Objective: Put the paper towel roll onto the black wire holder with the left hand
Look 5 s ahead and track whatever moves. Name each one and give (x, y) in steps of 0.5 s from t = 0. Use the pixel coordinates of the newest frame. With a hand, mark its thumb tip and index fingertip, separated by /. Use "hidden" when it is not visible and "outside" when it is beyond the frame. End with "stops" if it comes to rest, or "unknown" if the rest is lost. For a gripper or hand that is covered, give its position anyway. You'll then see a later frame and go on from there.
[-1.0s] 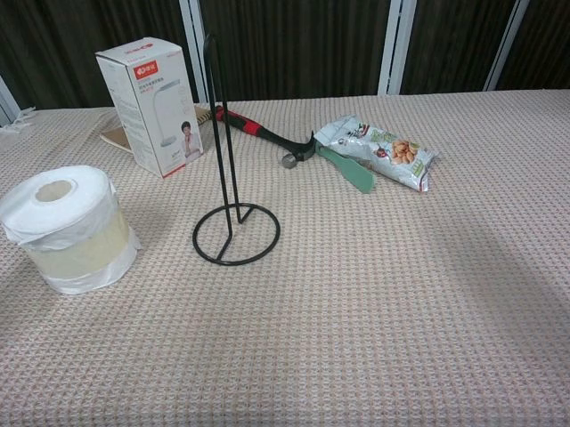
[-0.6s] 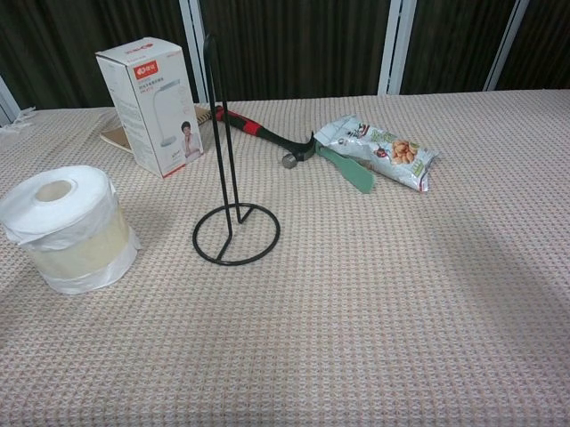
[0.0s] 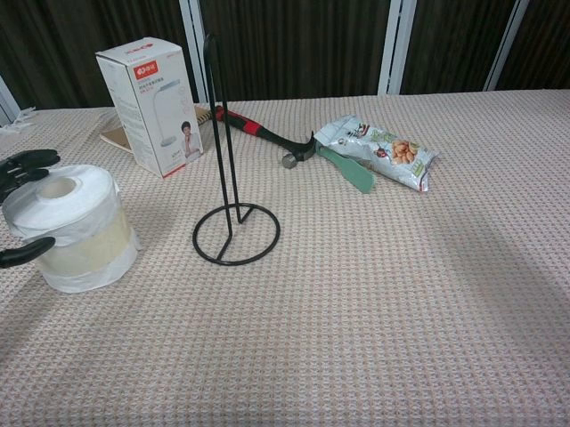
white paper towel roll: (72, 228) (72, 219) (61, 208) (7, 43) (43, 0) (151, 0) (185, 8) (189, 26) (193, 71) (234, 202) (228, 201)
left robot hand: (54, 240)/(60, 157) (71, 230)/(62, 156) (57, 207)/(58, 155) outside outside (166, 0)/(174, 0) (180, 0)/(186, 0) (189, 6)/(192, 0) (189, 19)/(179, 0) (178, 30)/(143, 0) (111, 72)/(58, 0)

